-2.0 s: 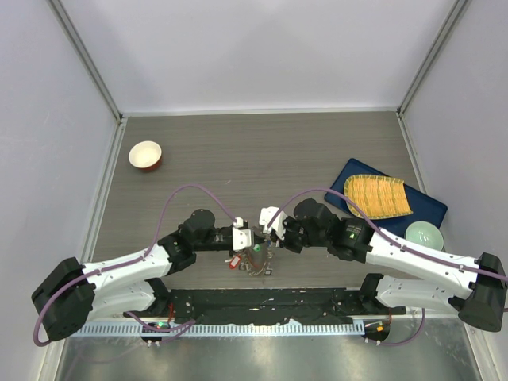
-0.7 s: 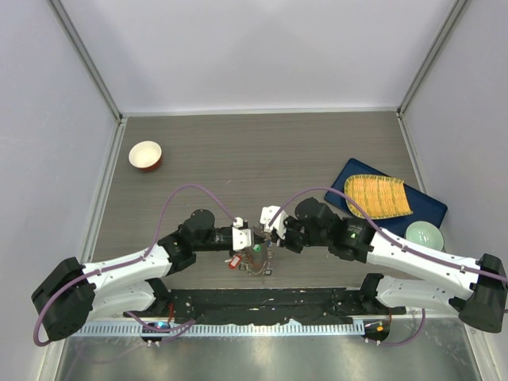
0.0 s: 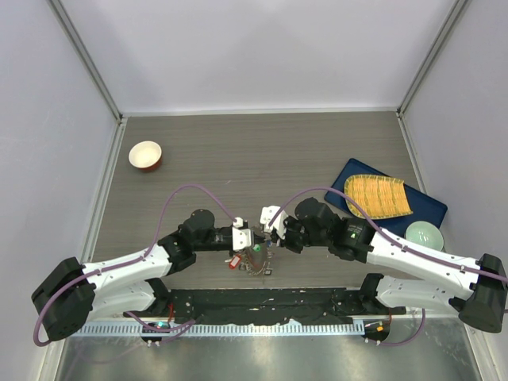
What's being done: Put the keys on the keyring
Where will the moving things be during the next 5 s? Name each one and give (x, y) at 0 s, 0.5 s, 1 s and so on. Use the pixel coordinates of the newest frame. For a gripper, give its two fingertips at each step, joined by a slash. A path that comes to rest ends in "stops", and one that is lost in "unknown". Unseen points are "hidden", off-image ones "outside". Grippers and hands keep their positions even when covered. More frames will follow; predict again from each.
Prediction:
key with blue tag: (268, 243) (268, 243) (268, 243) (269, 243) (269, 245) (269, 246) (269, 250) (269, 254) hidden hidden hidden
robot's left gripper: (264, 240)/(264, 240) (264, 240)/(264, 240) (265, 240)/(265, 240) (265, 243)/(265, 243) (265, 242)/(265, 243) (266, 244)/(266, 244) (266, 251)/(266, 251) (266, 253)/(266, 253) (267, 253)/(267, 253) (269, 252)/(269, 253) (269, 248)/(269, 248)
robot's right gripper: (273, 240)/(273, 239) (273, 240)/(273, 239) (273, 240)/(273, 240) (272, 241)/(272, 241) (272, 241)/(272, 241) (272, 243)/(272, 243) (273, 248)/(273, 248) (273, 250)/(273, 250) (273, 250)/(273, 250) (270, 251)/(270, 251) (271, 247)/(271, 247)

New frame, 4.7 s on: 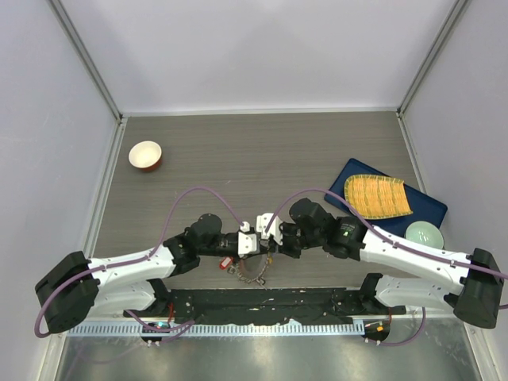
large metal keyring disc: (252, 262) (258, 257) (264, 252) (262, 250) (264, 253) stops
key with red tag: (225, 263) (235, 261) (244, 259) stops
key with yellow tag: (270, 259) (271, 253) (273, 247) hidden hidden hidden hidden hidden hidden hidden hidden
robot's left gripper: (269, 252)/(269, 252) (268, 246)/(268, 246) (266, 242)/(266, 242) (261, 241)/(261, 241) (264, 246)/(264, 246) (267, 243)/(267, 243) stops
robot's right gripper: (270, 250)/(270, 250) (272, 244)/(272, 243) (279, 240)/(279, 240) (281, 237)/(281, 236) (278, 239)/(278, 239) stops

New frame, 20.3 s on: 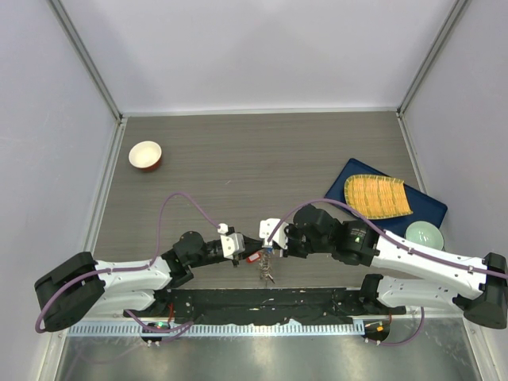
large metal keyring disc: (266, 257) (266, 257) (266, 258) (266, 258) (268, 258) (267, 256) (265, 255) (264, 254) (252, 246) (248, 249) (265, 254)
key with red tag: (253, 257) (253, 257) (253, 257) (253, 258) (252, 259) (251, 258) (251, 258) (250, 258) (244, 257) (233, 260) (233, 266)
key with green tag: hidden hidden hidden hidden hidden hidden (270, 241) (269, 240) (262, 234) hidden (252, 232)
key with blue tag: (268, 250) (268, 250) (268, 250) (268, 250) hidden hidden (269, 247) (267, 246) (256, 239) hidden (291, 242)
key with yellow tag: hidden hidden hidden hidden hidden hidden (277, 236) (281, 236) (288, 248) (294, 252) hidden
robot's left gripper: (268, 244)/(268, 244) (268, 244)/(268, 244) (268, 244)/(268, 244) (270, 247)/(270, 247) (270, 248)/(270, 248) (268, 245)/(268, 245) (265, 247)/(265, 247) (263, 241)/(263, 241) (248, 231)/(248, 231) (240, 227)/(240, 227) (241, 228)/(241, 228)
robot's right gripper: (278, 244)/(278, 244) (277, 244)/(277, 244) (276, 244)/(276, 244) (276, 245)/(276, 245) (273, 248)/(273, 248) (274, 241)/(274, 241) (279, 230)/(279, 230) (284, 231)/(284, 231) (294, 245)/(295, 245) (299, 237)/(299, 237) (292, 220)/(293, 220)

